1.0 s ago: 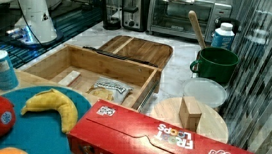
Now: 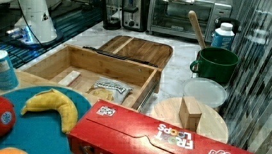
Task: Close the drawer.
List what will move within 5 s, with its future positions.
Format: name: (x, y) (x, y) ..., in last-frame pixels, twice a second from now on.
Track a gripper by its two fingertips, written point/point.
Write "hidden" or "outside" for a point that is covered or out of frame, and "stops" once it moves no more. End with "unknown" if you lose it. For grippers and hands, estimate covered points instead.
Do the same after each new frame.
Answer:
wooden drawer with black handle: (96, 80) (96, 80) (96, 80) (96, 80) (96, 80) (96, 80) (96, 80) (93, 82) (90, 85) (76, 99) (58, 116)
Deep River chip bag: (109, 91) (109, 91) (109, 91) (109, 91) (109, 91) (109, 91) (109, 91) (106, 94) (103, 97) hidden hidden
small white and red box: (69, 81) (69, 81) (69, 81) (69, 81) (69, 81) (69, 81) (69, 81) (66, 83) (62, 86) hidden hidden
black robot gripper: outside (133, 12)/(135, 12) (136, 21)/(138, 21) (133, 32)/(135, 32) (126, 44)/(128, 45) (118, 54)/(121, 55) (113, 54)/(116, 55) (110, 57)/(113, 58) (108, 60)/(110, 60) (101, 73)/(104, 74) (91, 90)/(94, 91)

